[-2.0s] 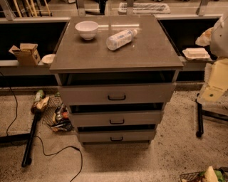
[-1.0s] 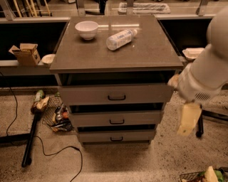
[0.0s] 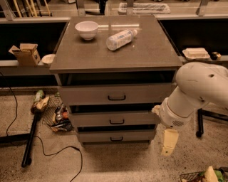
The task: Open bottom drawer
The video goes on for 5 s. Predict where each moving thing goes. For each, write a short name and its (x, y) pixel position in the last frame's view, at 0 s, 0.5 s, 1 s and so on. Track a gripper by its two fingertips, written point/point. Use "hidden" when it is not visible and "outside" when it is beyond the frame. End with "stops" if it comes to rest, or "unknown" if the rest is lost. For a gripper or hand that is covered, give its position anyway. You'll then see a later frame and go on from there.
robot gripper with yellow fingers: (152, 111)/(164, 155) (147, 122)/(158, 161) (140, 128)/(150, 164) (135, 132)/(144, 165) (135, 131)/(144, 164) (137, 131)/(146, 161) (138, 130)/(145, 158) (137, 130)/(144, 158) (136, 130)/(143, 158) (134, 129)/(142, 155) (134, 127)/(140, 153)

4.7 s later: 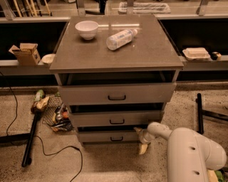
grey drawer with black handle: (116, 134) (116, 134) (116, 134) (116, 135) (116, 138) (116, 138) (116, 138) (116, 138) (116, 139) (116, 141) (116, 143)
robot gripper with yellow fingers: (134, 128)/(141, 154) (134, 127)/(140, 153) (135, 127)/(138, 149) (136, 130)/(137, 146) (135, 134)/(137, 145) (136, 128)/(140, 153) (136, 129)/(140, 155) (137, 132)/(140, 158) (138, 135)/(140, 159) (137, 139)/(139, 160) (138, 145)/(140, 161)

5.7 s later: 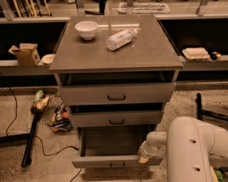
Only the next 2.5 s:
robot gripper with yellow fingers: (138, 153)/(140, 162) (138, 153)/(140, 164) (138, 153)/(140, 166) (139, 149)/(141, 170) (141, 143)/(144, 172) (142, 140)/(146, 172)

